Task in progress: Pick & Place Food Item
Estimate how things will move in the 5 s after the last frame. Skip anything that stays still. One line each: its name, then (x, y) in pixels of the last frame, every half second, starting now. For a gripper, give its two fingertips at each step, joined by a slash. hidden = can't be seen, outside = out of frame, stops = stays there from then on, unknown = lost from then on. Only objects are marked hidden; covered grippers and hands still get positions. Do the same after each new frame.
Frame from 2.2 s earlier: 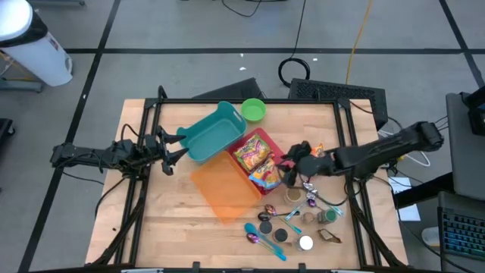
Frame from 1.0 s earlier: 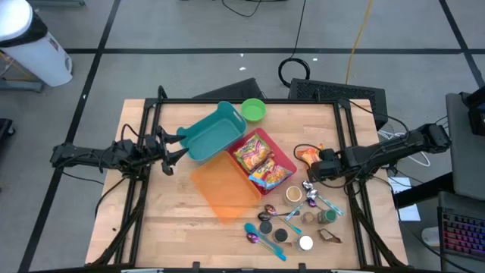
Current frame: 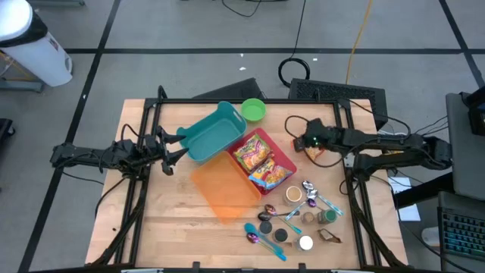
orange snack bag: (309, 148) (308, 142) (307, 138) (307, 137) (306, 138) (306, 137) (305, 136) (296, 130) (274, 136) (258, 152) (258, 154)
robot's right gripper: (299, 138)/(302, 137) (315, 155)/(315, 155) (317, 138)/(317, 138) (307, 135)/(315, 132) (308, 138)/(317, 134) (309, 139)/(315, 136) (308, 135)/(308, 135) (298, 129)/(298, 129) (281, 138)/(281, 138) (265, 152)/(265, 152) (264, 159)/(264, 159)

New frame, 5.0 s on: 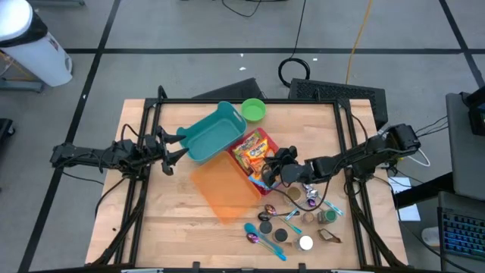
robot's right gripper: (264, 159)/(264, 159) (263, 163)/(265, 160) (266, 161)/(272, 153) (274, 180)/(275, 170) (268, 172)/(269, 160) (280, 196)/(278, 178) (320, 205)/(329, 195) (328, 214)/(338, 207) (324, 219)/(335, 212) (329, 215)/(337, 210) (330, 207)/(338, 201)

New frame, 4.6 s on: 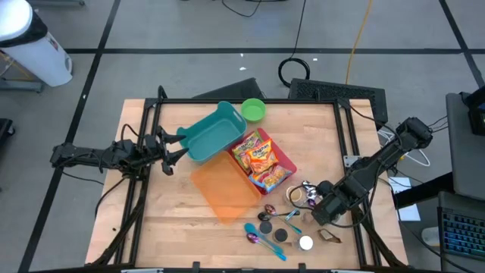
green spice jar: hidden hidden hidden (272, 166) (253, 170) (246, 169) stops
robot's left gripper: (187, 137)/(189, 149) (187, 137)/(189, 149) (187, 137)/(189, 149) (187, 137)/(189, 149) (185, 134)/(187, 144) (198, 144)/(200, 154) (221, 150)/(221, 171) (236, 161)/(234, 181) (239, 158)/(238, 178) stops
robot's right gripper: (329, 215)/(337, 210) (330, 202)/(338, 196) (312, 170)/(318, 162) (280, 175)/(284, 164) (265, 176)/(265, 164) (258, 172)/(258, 161) (259, 175)/(258, 164) (256, 174)/(255, 164) (253, 169)/(253, 164) (253, 174)/(253, 169) (252, 184)/(255, 168)

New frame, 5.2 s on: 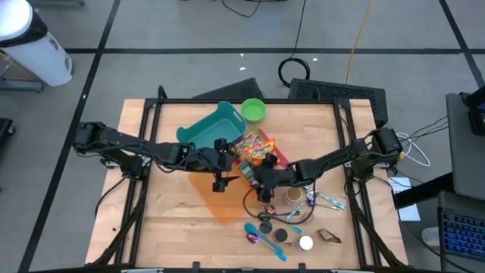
orange snack bag: (261, 153) (262, 152) (262, 151) (259, 150) (256, 150) (252, 148) (248, 151) stops
green and pink snack bag: (249, 146) (249, 146) (249, 145) (247, 144) (245, 144) (240, 143) (237, 144) stops
blue snack bag: (269, 176) (269, 176) (269, 176) (267, 175) (266, 174) (263, 171) (263, 171) hidden hidden hidden (261, 167)
pink tray: (259, 162) (259, 162) (258, 162) (255, 162) (253, 162) (250, 162) stops
robot's right gripper: (251, 184)/(254, 169) (254, 179)/(256, 173) (249, 174)/(251, 167) (247, 180)/(251, 169) (253, 180)/(256, 169) (257, 177)/(259, 171) (255, 174)/(255, 173) (256, 177)/(257, 163) (264, 192)/(266, 182) (258, 191)/(262, 182) (258, 189)/(261, 182)

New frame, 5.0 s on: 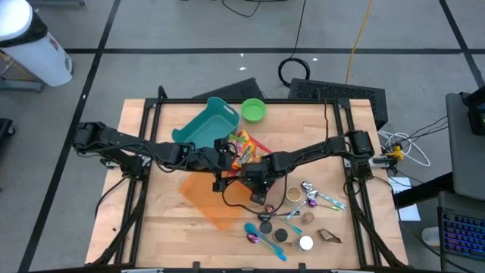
green spice jar: (246, 178) (244, 177) (242, 176) (240, 176) (238, 175) (235, 175) stops
orange tray: (216, 194) (216, 194) (216, 194) (215, 195) (212, 197) (210, 198) stops
robot's left gripper: (240, 157)/(239, 176) (240, 157)/(239, 176) (240, 157)/(239, 176) (240, 157)/(240, 176) (240, 157)/(240, 176) (240, 157)/(240, 176) (241, 156)/(241, 176) (241, 155)/(241, 175) (240, 155)/(240, 175) (228, 155)/(226, 176) (217, 142)/(218, 163)
robot's right gripper: (258, 189)/(261, 182) (257, 183)/(257, 183) (250, 187)/(253, 178) (251, 185)/(253, 178) (246, 184)/(247, 182) (242, 184)/(243, 180) (236, 178)/(237, 174) (234, 178)/(234, 175) (233, 182)/(234, 169) (235, 186)/(236, 173) (233, 183)/(235, 171)

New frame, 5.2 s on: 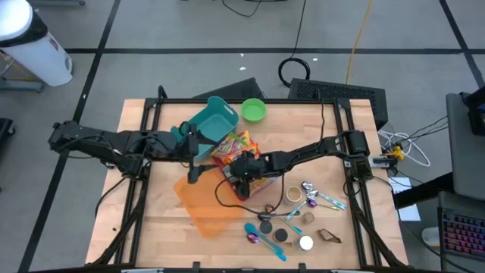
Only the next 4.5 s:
green spice jar: (231, 175) (230, 174) (229, 174) (233, 173) (246, 165) (271, 149) (272, 155) (270, 157) (267, 157) (259, 159)
robot's left gripper: (219, 143)/(220, 164) (221, 143)/(222, 164) (221, 143)/(222, 164) (221, 143)/(222, 164) (221, 143)/(222, 165) (220, 144)/(222, 165) (220, 143)/(221, 164) (219, 138)/(223, 158) (242, 146)/(241, 167) (251, 149)/(249, 168)
robot's right gripper: (237, 183)/(239, 171) (247, 186)/(250, 175) (250, 185)/(253, 176) (245, 184)/(248, 175) (245, 177)/(247, 167) (276, 150)/(280, 142) (272, 166)/(276, 158) (277, 156)/(281, 148) (268, 165)/(269, 155) (262, 168)/(262, 158)

